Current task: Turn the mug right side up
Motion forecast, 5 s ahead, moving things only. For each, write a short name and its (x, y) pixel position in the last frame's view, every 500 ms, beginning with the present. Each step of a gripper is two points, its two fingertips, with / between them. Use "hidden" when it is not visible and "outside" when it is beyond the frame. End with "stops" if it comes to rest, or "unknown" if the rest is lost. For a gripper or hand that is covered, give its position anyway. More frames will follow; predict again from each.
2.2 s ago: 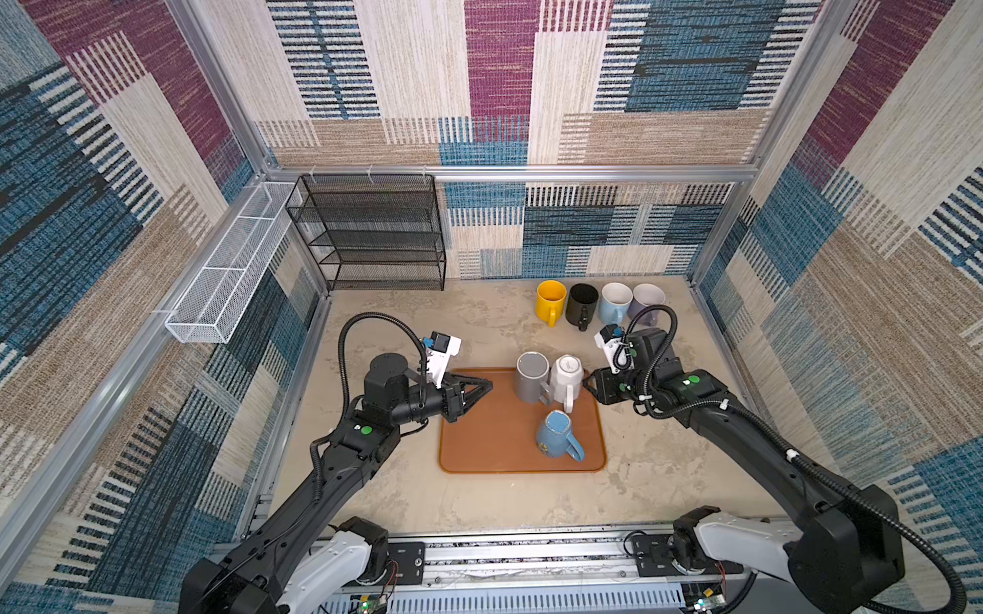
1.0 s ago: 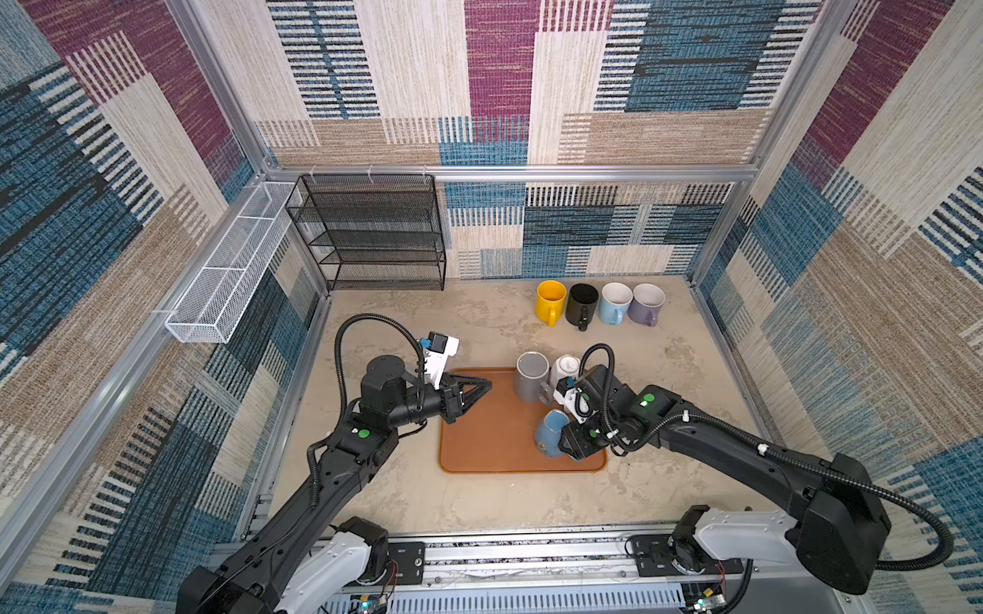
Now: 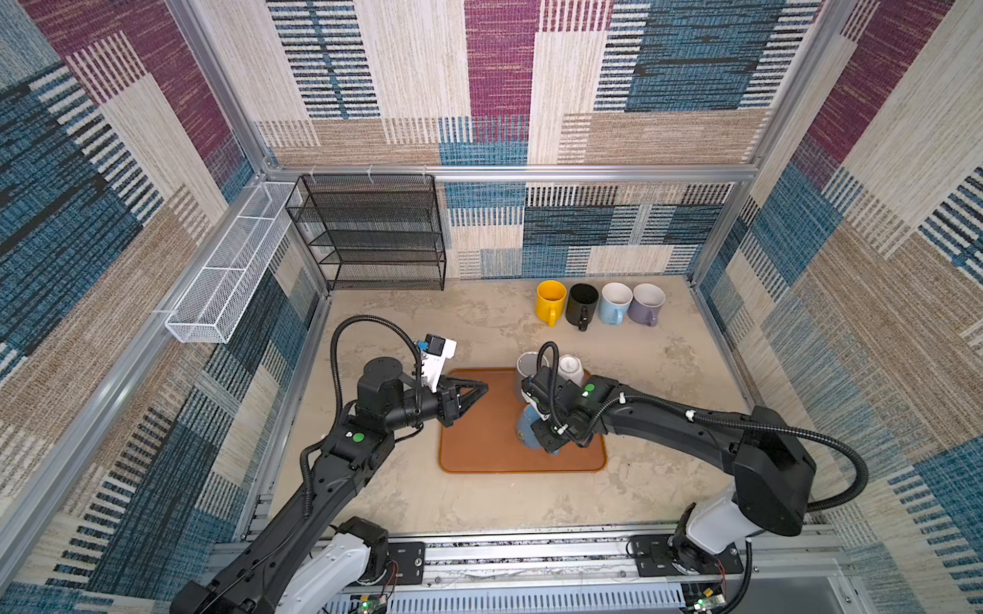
blue floral mug: (538, 427) (528, 422) (528, 422) (519, 416) (509, 396) (503, 356) (498, 339) (493, 328) stops
robot's left gripper: (484, 385)/(487, 387) (481, 387)/(485, 390) (481, 387)/(485, 390) (480, 386)/(484, 389) (479, 385)/(484, 388) (479, 385)/(483, 388) (482, 383)/(486, 385) (486, 374)/(491, 378) (488, 367)/(494, 371) (487, 359)/(492, 364) (488, 353)/(492, 359)
robot's right gripper: (541, 439)/(552, 432) (534, 433)/(542, 427) (535, 432)/(541, 428) (533, 429)/(538, 425) (520, 407)/(525, 404) (514, 371)/(519, 368) (511, 349)/(515, 346) (505, 346)/(508, 342) (504, 347)/(506, 343) stops

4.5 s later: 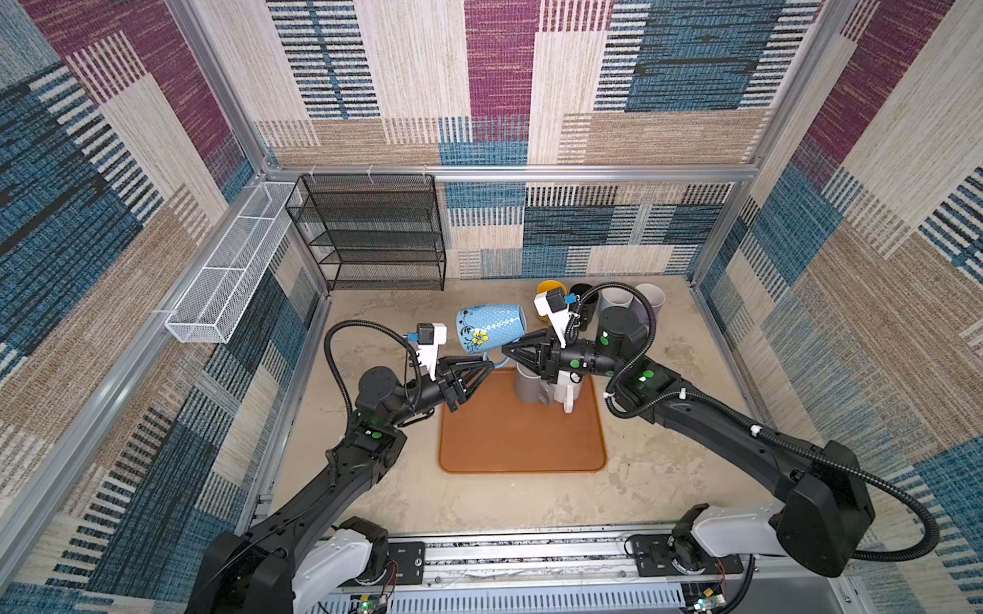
blue floral mug: (490, 330) (491, 331) (493, 330) (493, 329) (495, 327) (496, 327) (496, 325) (485, 327) (481, 324) (491, 318) (502, 312)
robot's left gripper: (487, 359)/(492, 364) (488, 353)/(492, 359) (491, 351)/(492, 355) (491, 352)/(492, 353) (493, 352)/(493, 354) (494, 352)/(494, 354) (490, 350)/(492, 352) (481, 350)/(484, 350) (477, 347)/(480, 346) (484, 338)/(487, 338) (496, 327)/(500, 327)
robot's right gripper: (503, 349)/(504, 345) (501, 352)/(502, 349) (501, 352)/(502, 348) (502, 351)/(502, 347) (501, 351)/(502, 347) (504, 355)/(506, 347) (533, 347)/(536, 341) (554, 344)/(558, 340) (557, 346)/(561, 342) (563, 347)/(568, 344) (569, 352)/(575, 351)

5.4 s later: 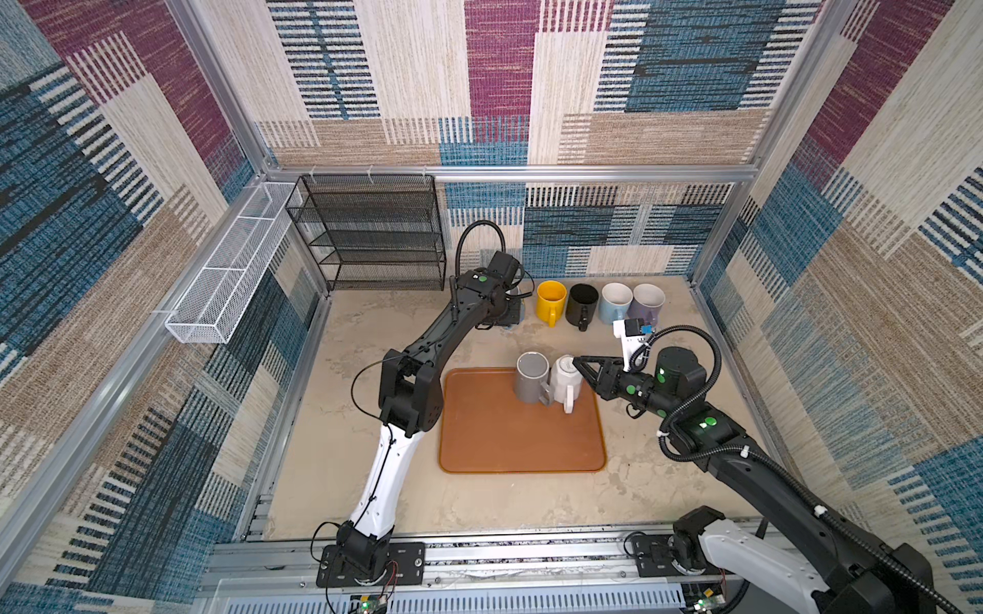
robot's left gripper: (506, 319)/(509, 319) (513, 321)/(517, 321) (510, 323)/(513, 324) (511, 323)/(514, 323) (510, 323)/(514, 323) (511, 316)/(517, 316) (512, 317)/(519, 317) (515, 317)/(522, 317) (513, 305)/(525, 305) (505, 312)/(518, 313) (496, 329)/(508, 330)
robot's right gripper: (574, 360)/(579, 360) (576, 361)/(582, 361) (576, 363)/(582, 362) (576, 362)/(582, 361) (576, 361)/(581, 360) (575, 361)/(581, 360) (575, 361)/(581, 360) (576, 360)/(582, 360) (576, 361)/(583, 361) (578, 374)/(588, 375) (570, 390)/(581, 392)

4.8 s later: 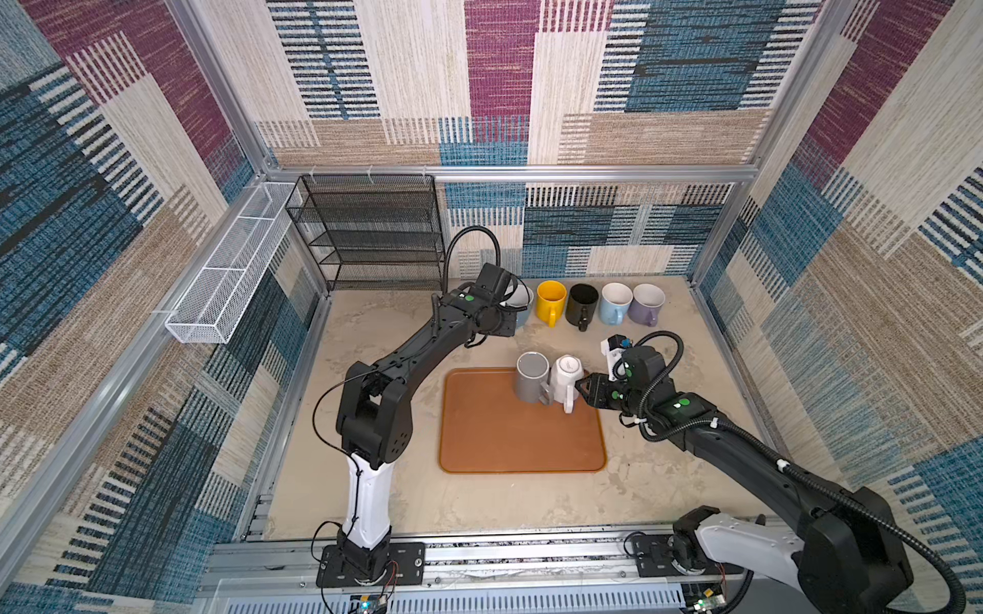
white mug: (567, 381) (567, 381) (567, 380) (568, 379) (571, 379) (569, 380) (570, 375) (570, 353) (554, 337) (520, 343) (488, 358)
robot's left gripper: (498, 323)/(511, 324) (486, 351)/(498, 352) (489, 348)/(500, 350) (487, 348)/(499, 349) (485, 345)/(496, 347) (484, 346)/(495, 347) (483, 345)/(495, 346) (482, 342)/(493, 344) (476, 344)/(488, 345) (453, 363)/(464, 364) (437, 364)/(449, 363)
robot's right gripper: (575, 384)/(586, 386) (564, 396)/(577, 398) (561, 393)/(573, 395) (565, 391)/(575, 392) (571, 392)/(578, 393) (572, 400)/(578, 400) (573, 394)/(579, 393) (576, 374)/(582, 372) (562, 358)/(568, 356) (532, 352)/(538, 349) (493, 377)/(499, 374)

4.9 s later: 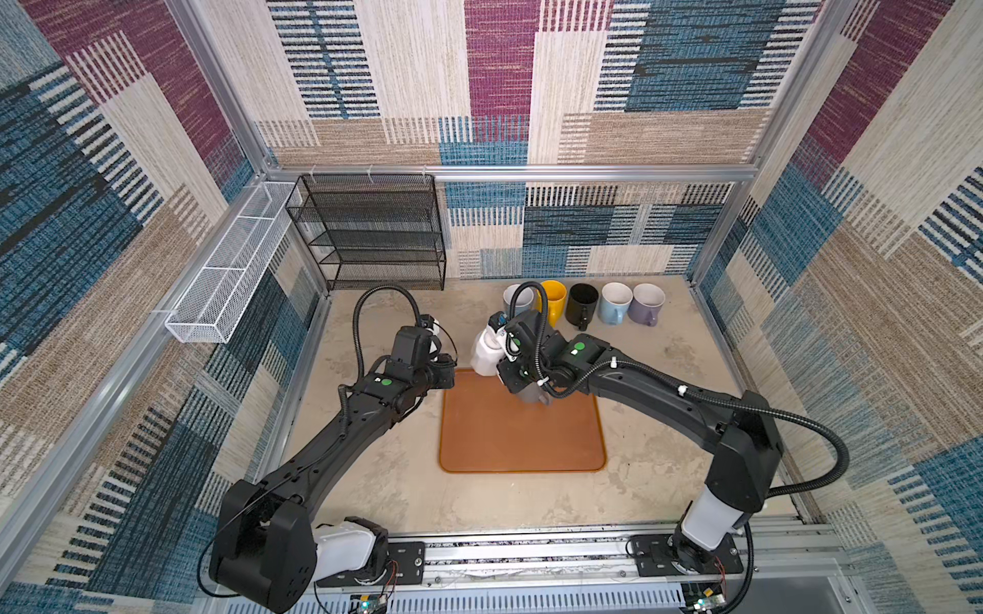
white mug: (490, 352) (479, 385) (479, 387) (478, 388) (478, 388) (478, 387) (478, 386) (480, 385) (480, 385) (479, 381) (478, 366)
robot's right gripper: (500, 370)/(505, 366) (490, 402)/(495, 398) (489, 404)/(494, 401) (487, 403)/(494, 398) (488, 407)/(496, 402) (487, 402)/(494, 397) (489, 399)/(494, 395) (490, 398)/(495, 395) (492, 398)/(497, 395) (491, 395)/(495, 392) (490, 382)/(495, 379)

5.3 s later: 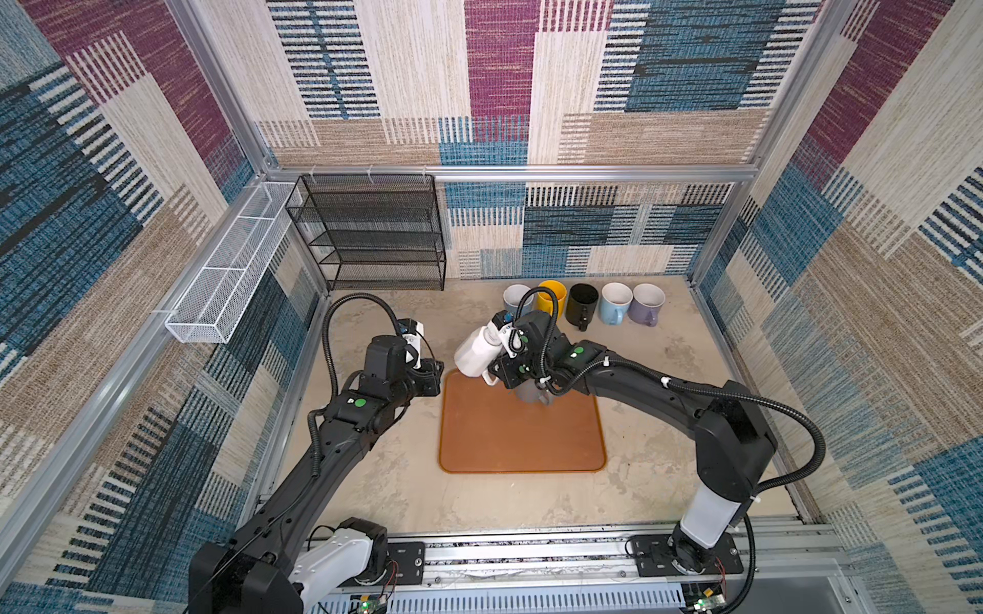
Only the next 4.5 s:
white mug: (479, 352) (478, 330) (476, 309) (472, 309) (470, 307) (475, 304) stops
robot's left gripper: (432, 366)/(443, 365) (442, 360)/(452, 360) (458, 352)/(466, 354) (463, 344)/(469, 347) (466, 337)/(471, 341) (468, 329)/(471, 334) (470, 326)/(471, 328) stops
robot's right gripper: (490, 368)/(494, 366) (491, 339)/(495, 337) (483, 328)/(486, 326) (480, 329)/(482, 327) (479, 330)/(480, 327) (479, 330)/(480, 327) (481, 331)/(481, 328) (480, 331)/(480, 328) (483, 338)/(484, 333) (508, 334)/(510, 331)

